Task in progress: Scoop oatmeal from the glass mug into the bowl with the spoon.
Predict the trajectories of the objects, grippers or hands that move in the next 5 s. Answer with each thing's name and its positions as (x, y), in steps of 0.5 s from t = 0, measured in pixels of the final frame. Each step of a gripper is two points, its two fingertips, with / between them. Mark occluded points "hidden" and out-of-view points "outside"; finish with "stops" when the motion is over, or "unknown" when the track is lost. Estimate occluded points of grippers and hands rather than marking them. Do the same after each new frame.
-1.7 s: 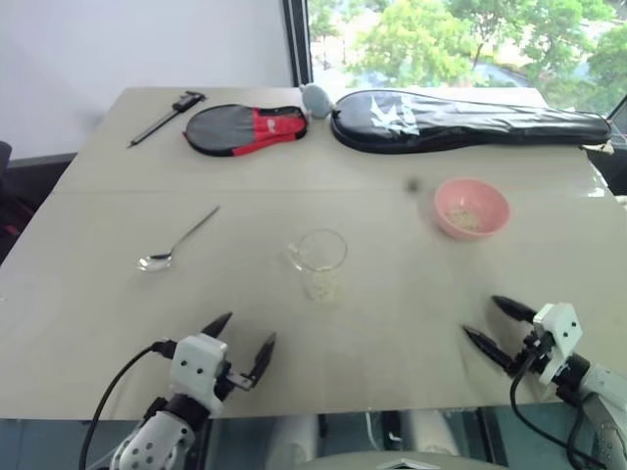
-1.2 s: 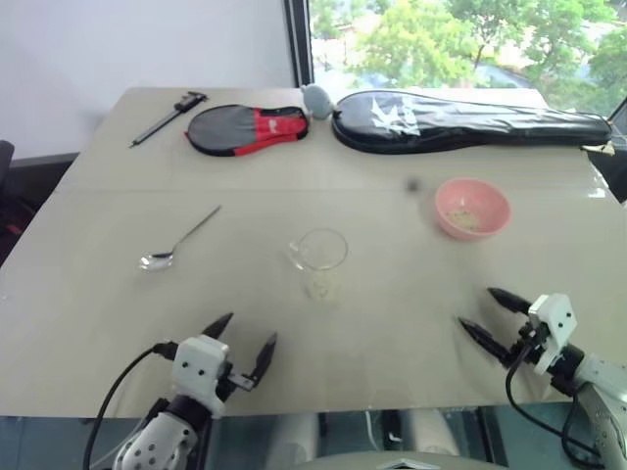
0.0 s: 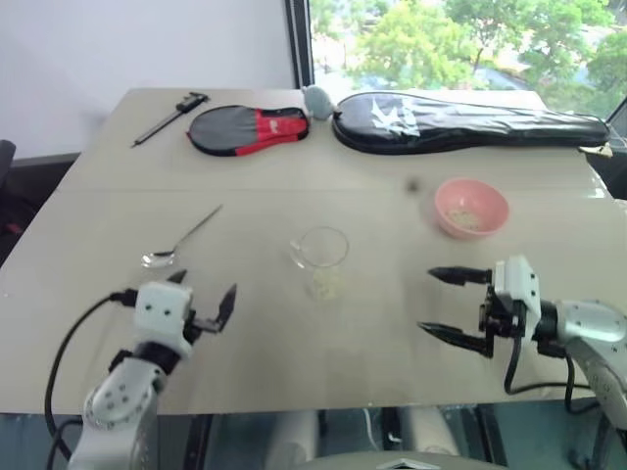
metal spoon: (175, 245) (175, 245) (175, 245) (182, 246) (203, 211) (253, 153) (305, 155) (310, 164) (334, 154) (377, 134) (390, 133)
left gripper: (186, 269)/(236, 284) (169, 250)/(215, 262) (162, 236)/(202, 249) (178, 238)/(200, 249) (203, 208)/(208, 212) (249, 153)/(255, 157) (302, 155)/(306, 160) (308, 157)/(315, 167) (270, 161)/(288, 179) (234, 199)/(259, 221) (276, 235)/(288, 253)
right gripper: (417, 324)/(427, 271) (406, 292)/(419, 241) (401, 266)/(418, 216) (407, 251)/(426, 205) (398, 227)/(419, 186) (368, 168)/(388, 146) (336, 118)/(351, 114) (324, 111)/(332, 108) (357, 100)/(361, 98) (405, 89)/(409, 87) (420, 91)/(424, 89)

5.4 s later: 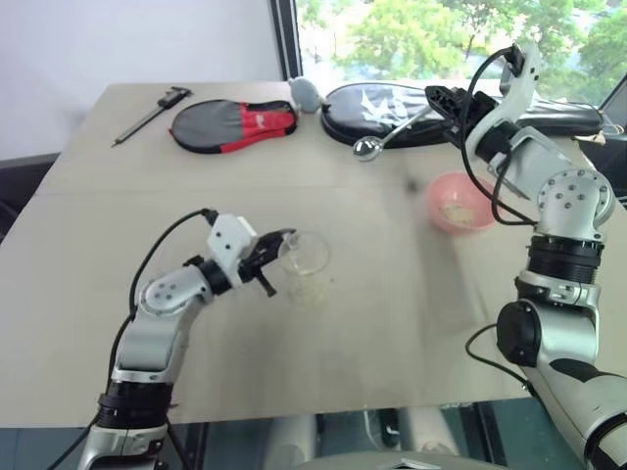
metal spoon: (393, 132) (380, 139) (355, 176) (342, 207) (365, 197) (403, 176) (440, 156) (444, 157) (468, 152) (494, 156) (496, 181)
glass mug: (305, 268) (317, 229) (325, 206) (334, 209) (346, 207) (363, 200) (381, 194) (385, 195) (384, 194) (378, 194) (359, 195)
left gripper: (295, 230)/(293, 237) (296, 198)/(299, 202) (305, 173)/(308, 178) (317, 173)/(321, 178) (327, 171)/(331, 176) (344, 167)/(348, 171) (361, 163)/(364, 166) (364, 162)/(368, 166) (362, 161)/(366, 165) (355, 161)/(359, 165) (332, 165)/(336, 169)
right gripper: (424, 89)/(428, 87) (410, 88)/(413, 86) (367, 128)/(371, 126) (347, 169)/(350, 166) (386, 153)/(389, 150) (430, 138)/(434, 135) (474, 122)/(478, 119) (482, 128)/(486, 125) (514, 127)/(518, 124) (544, 131)/(548, 128) (530, 146)/(534, 143)

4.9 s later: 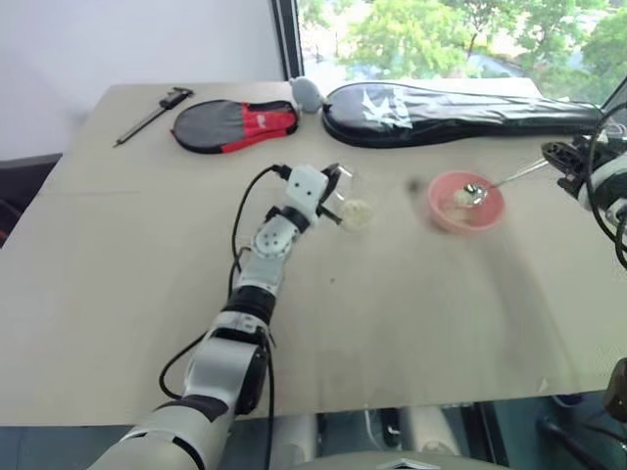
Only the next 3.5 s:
metal spoon: (501, 182) (480, 177) (406, 129) (361, 193) (343, 212) stops
glass mug: (363, 194) (342, 199) (341, 210) (338, 213) (336, 214) stops
left gripper: (337, 164)/(341, 167) (311, 173)/(315, 177) (309, 185)/(313, 189) (307, 190)/(312, 194) (302, 189)/(312, 195) (292, 197)/(304, 202) (253, 263)/(281, 276) (223, 304)/(267, 324)
right gripper: (541, 148)/(545, 145) (488, 138)/(491, 135) (447, 77)/(451, 74) (377, 144)/(381, 141) (384, 101)/(397, 98) (394, 104)/(405, 102) (424, 241)/(446, 220) (457, 321)/(483, 291)

